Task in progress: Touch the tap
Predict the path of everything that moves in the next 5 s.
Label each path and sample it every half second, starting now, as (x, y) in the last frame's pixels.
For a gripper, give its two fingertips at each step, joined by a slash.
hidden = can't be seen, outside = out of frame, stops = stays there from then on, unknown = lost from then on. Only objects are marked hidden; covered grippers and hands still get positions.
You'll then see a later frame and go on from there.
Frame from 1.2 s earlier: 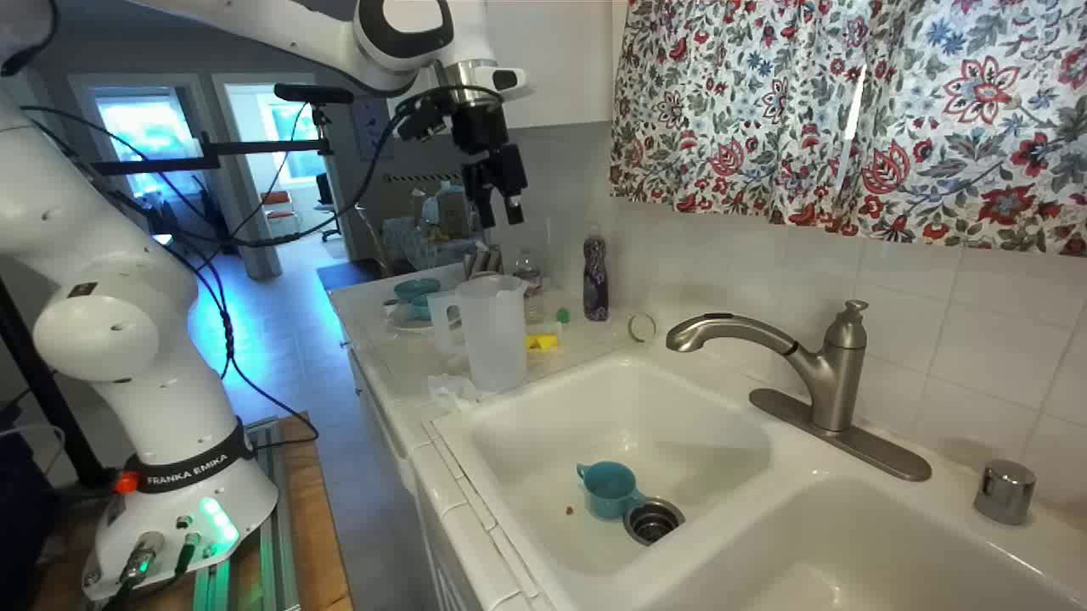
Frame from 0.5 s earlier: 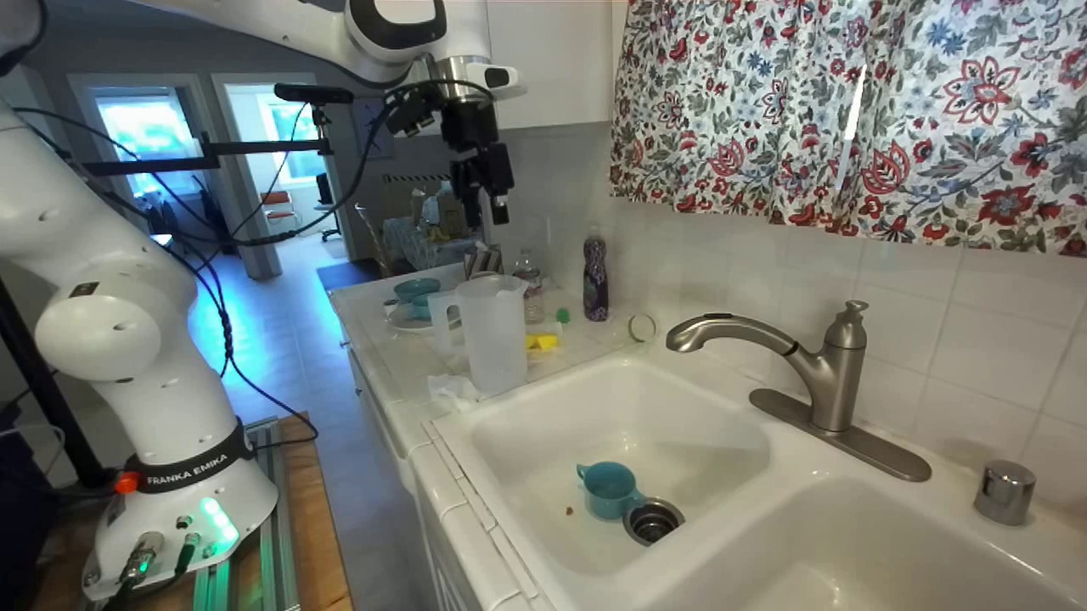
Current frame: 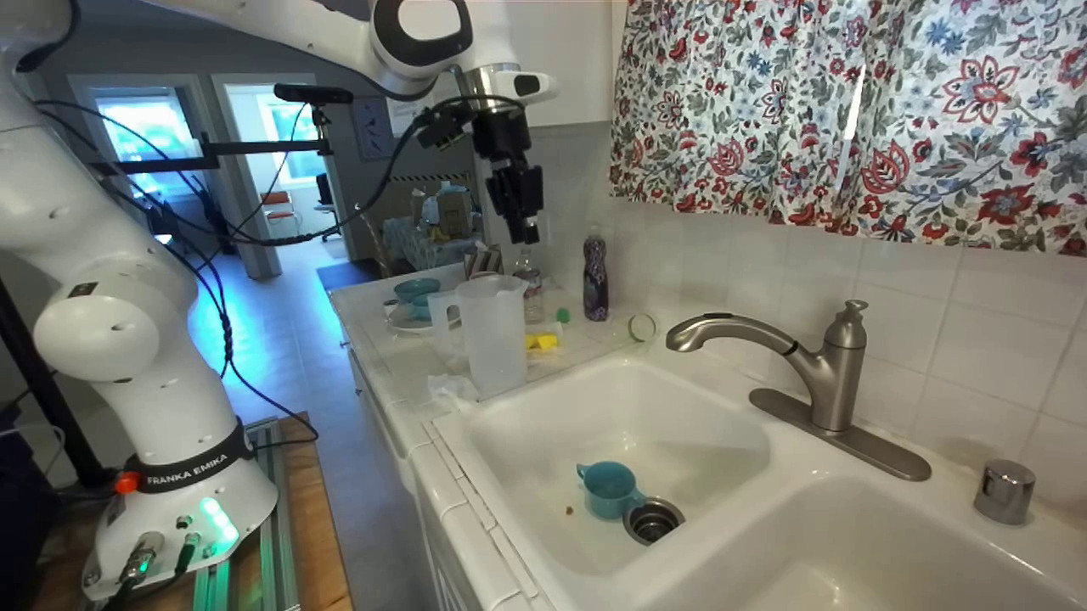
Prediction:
gripper: (535, 241)/(521, 241) (577, 257)/(577, 257) (602, 267)/(602, 267) (614, 285)/(614, 285) (639, 312)/(639, 312) (678, 287)/(678, 287) (705, 290)/(705, 289) (718, 307)/(718, 307) (724, 311)/(724, 311) stops

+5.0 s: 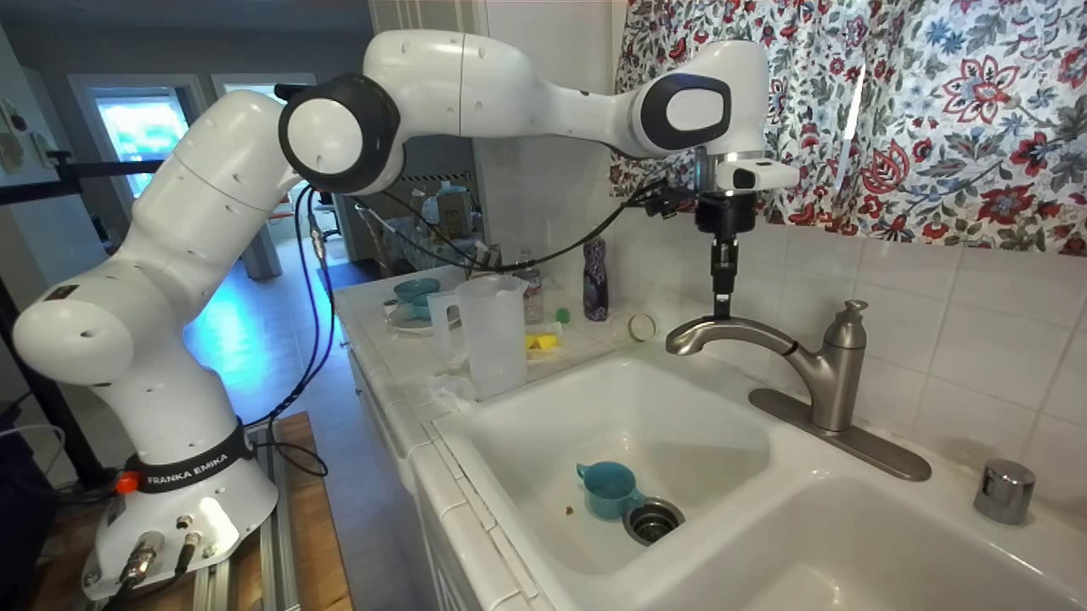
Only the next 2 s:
gripper: (723, 316)/(723, 315) (724, 311)/(724, 311) (724, 306)/(724, 306) (712, 277)/(712, 277) (691, 267)/(691, 260)

